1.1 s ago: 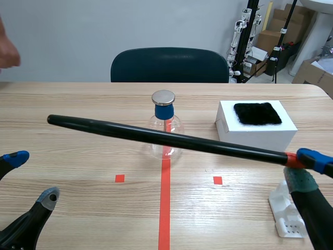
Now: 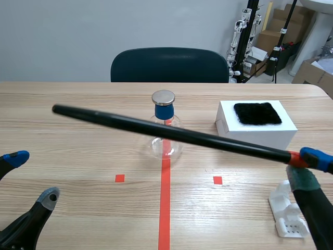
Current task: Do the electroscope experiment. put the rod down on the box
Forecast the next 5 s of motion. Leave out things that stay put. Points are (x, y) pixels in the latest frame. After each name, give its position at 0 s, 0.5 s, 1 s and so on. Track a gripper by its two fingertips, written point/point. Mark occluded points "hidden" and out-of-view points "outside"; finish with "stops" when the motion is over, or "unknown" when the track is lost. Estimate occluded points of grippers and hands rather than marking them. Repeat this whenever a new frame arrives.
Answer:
black rod with red tape band: (223, 144) (236, 131) (235, 148) (239, 158) (236, 183) (233, 200) (227, 202) (225, 203) (223, 207) stops
robot's right gripper: (294, 162)/(303, 153) (284, 147)/(289, 139) (273, 157)/(274, 149) (278, 148)/(278, 141) (267, 185)/(266, 178) (269, 196)/(266, 189) (263, 201)/(261, 195) (257, 211)/(254, 201) (255, 235)/(241, 183) (222, 191)/(226, 140) (221, 199)/(227, 144)

